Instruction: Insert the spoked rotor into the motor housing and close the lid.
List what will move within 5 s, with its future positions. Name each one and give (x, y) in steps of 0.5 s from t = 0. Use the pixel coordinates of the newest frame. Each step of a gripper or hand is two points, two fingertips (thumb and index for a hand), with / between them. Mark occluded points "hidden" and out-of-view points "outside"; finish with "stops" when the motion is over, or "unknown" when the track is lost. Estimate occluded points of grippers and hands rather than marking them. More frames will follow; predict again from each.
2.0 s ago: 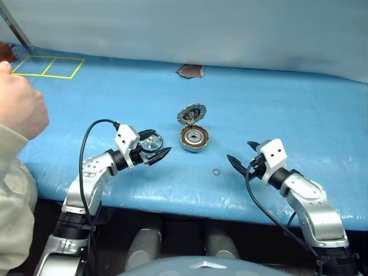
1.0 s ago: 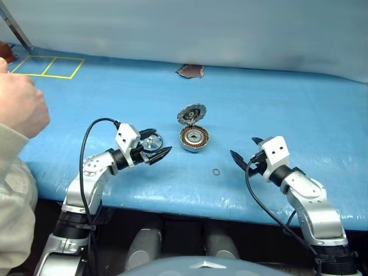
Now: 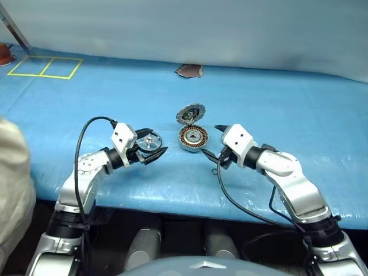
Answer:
right gripper: (201, 149)/(214, 126) (191, 157)/(199, 129) (188, 158)/(194, 129) (190, 155)/(193, 128) (194, 155)/(192, 128) (194, 155)/(192, 129) (190, 157)/(191, 130) (191, 157)/(192, 130) (191, 158)/(192, 130) (192, 156)/(193, 130) (191, 154)/(194, 132)

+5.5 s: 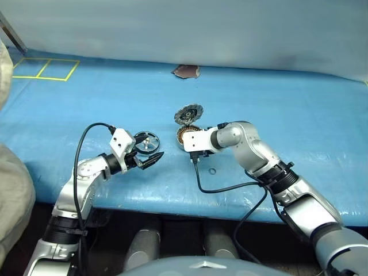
round motor housing with copper coils: (191, 138) (190, 143) stops
small metal ring washer: (212, 171) (212, 171) (212, 171) (213, 171) (213, 171) (213, 171) (214, 171) (216, 170) (219, 162) (213, 148) (197, 143)
left gripper: (149, 136)/(164, 152) (150, 133)/(165, 149) (151, 132)/(166, 148) (153, 132)/(168, 149) (157, 133)/(170, 151) (163, 132)/(175, 151) (164, 132)/(176, 151) (164, 132)/(177, 151) (165, 132)/(177, 152) (164, 131)/(176, 151) (161, 131)/(174, 149)
right gripper: (190, 151)/(194, 133) (189, 158)/(194, 140) (189, 163)/(194, 141) (198, 163)/(208, 140) (214, 156)/(233, 142) (206, 171)/(225, 159) (210, 172)/(220, 166) (212, 171)/(218, 167) (214, 162)/(220, 158) (208, 149)/(214, 144) (194, 145)/(199, 138)
human hand: outside outside outside outside (2, 93)/(10, 108) (5, 115)/(17, 130) (1, 112)/(24, 135) (6, 114)/(20, 129) (1, 98)/(8, 108) outside outside

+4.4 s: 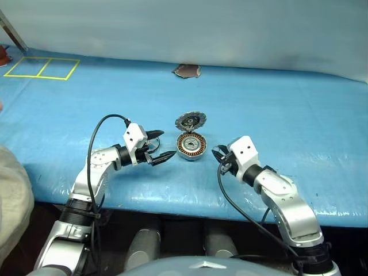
small metal ring washer: (216, 150) (198, 143) (191, 141) stops
right gripper: (212, 150)/(218, 145) (195, 145)/(201, 139) (188, 143)/(193, 138) (186, 143)/(191, 137) (187, 145)/(192, 140) (187, 145)/(192, 140) (187, 145)/(192, 138) (186, 147)/(195, 136) (185, 147)/(197, 135) (186, 145)/(194, 137) (188, 143)/(192, 139)

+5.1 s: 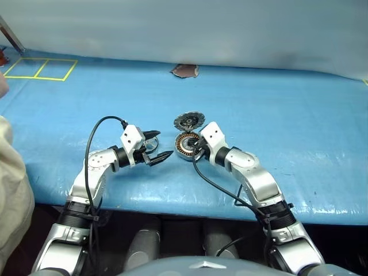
left gripper: (161, 132)/(174, 151) (160, 133)/(173, 151) (160, 132)/(173, 151) (160, 133)/(173, 152) (159, 133)/(173, 151) (159, 133)/(172, 152) (155, 130)/(167, 148) (144, 133)/(156, 149) (137, 138)/(149, 151) (139, 141)/(145, 150) (141, 141)/(148, 150)
right gripper: (188, 143)/(191, 139) (187, 144)/(190, 140) (187, 145)/(190, 141) (188, 144)/(191, 140) (189, 143)/(192, 139) (189, 144)/(192, 140) (181, 145)/(183, 143) (180, 151)/(182, 148) (179, 151)/(181, 148) (179, 151)/(181, 148) (183, 151)/(185, 149)
human hand: (1, 72)/(7, 86) (2, 78)/(14, 92) (2, 75)/(17, 92) (1, 71)/(9, 86) (2, 75)/(14, 91) (0, 91)/(2, 97) outside outside outside outside outside

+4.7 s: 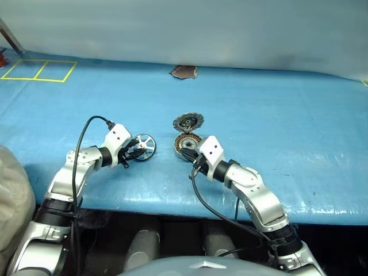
spoked rotor: (143, 147) (147, 146) (151, 145) (159, 146) (172, 145) (181, 141) (185, 140) (187, 138) (188, 138) (190, 139) (192, 141)
left gripper: (139, 141)/(146, 150) (143, 141)/(149, 149) (146, 141)/(152, 149) (155, 141)/(159, 149) (168, 139)/(173, 148) (177, 135)/(181, 144) (181, 134)/(184, 143) (184, 132)/(187, 141) (185, 132)/(188, 141) (187, 132)/(189, 142) (188, 131)/(191, 144)
right gripper: (180, 151)/(182, 148) (186, 151)/(188, 149) (191, 152)/(193, 149) (195, 153)/(196, 150) (195, 155)/(197, 152) (196, 157)/(198, 154) (197, 158)/(199, 156) stops

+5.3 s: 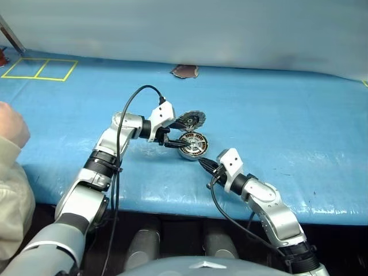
round metal motor lid: (190, 120) (189, 121) (189, 121) (189, 121) (186, 125) (190, 143) stops
left gripper: (187, 126)/(191, 144) (175, 142)/(180, 160) (171, 141)/(178, 158) (168, 139)/(176, 155) (164, 138)/(173, 154) (162, 136)/(170, 151) stops
right gripper: (198, 160)/(200, 158) (210, 148)/(212, 146) (216, 125)/(218, 123) (201, 101)/(203, 98) (182, 110)/(185, 108) (187, 140)/(190, 137) (185, 141)/(187, 139) (182, 143)/(191, 136) (180, 146)/(193, 135) stops
human hand: (4, 102)/(23, 118) (9, 83)/(30, 101) (5, 39)/(28, 57) (1, 13)/(10, 28) outside (1, 74)/(10, 87) (1, 90)/(10, 101) (1, 92)/(8, 103) (2, 92)/(9, 104) (2, 90)/(9, 101) (2, 81)/(10, 94)

